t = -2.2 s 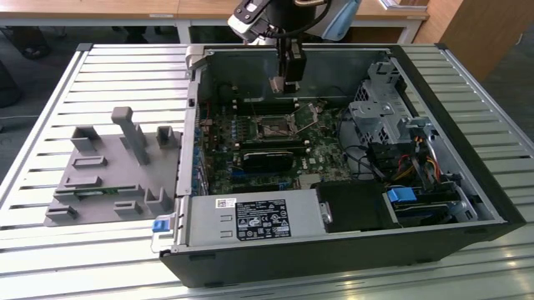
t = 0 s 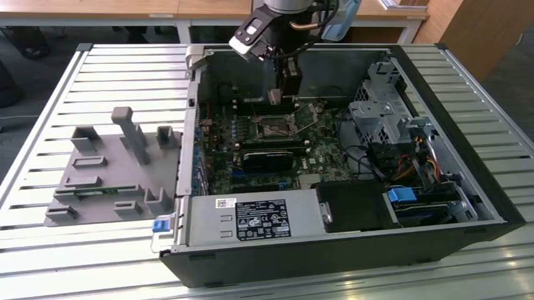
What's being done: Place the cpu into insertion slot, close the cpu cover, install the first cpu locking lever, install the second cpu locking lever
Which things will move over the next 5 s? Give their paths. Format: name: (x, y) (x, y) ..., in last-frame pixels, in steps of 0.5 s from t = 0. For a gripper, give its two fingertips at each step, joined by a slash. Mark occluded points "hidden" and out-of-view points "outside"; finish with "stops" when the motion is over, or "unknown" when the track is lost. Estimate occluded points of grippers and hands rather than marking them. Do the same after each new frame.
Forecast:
cpu with gray holder: (276, 97) (275, 101) (275, 104) (274, 106) (274, 109) (273, 112) (272, 114) (272, 117) (272, 120) stops
gripper: (286, 106)/(282, 92) (285, 109)/(281, 95) (284, 112)/(281, 98) (284, 115)/(280, 101) (283, 118)/(280, 104) (282, 121)/(279, 107) (281, 124)/(279, 109) (280, 127)/(278, 112) (280, 129)/(277, 115) (279, 132)/(277, 117) (278, 133)/(276, 119)

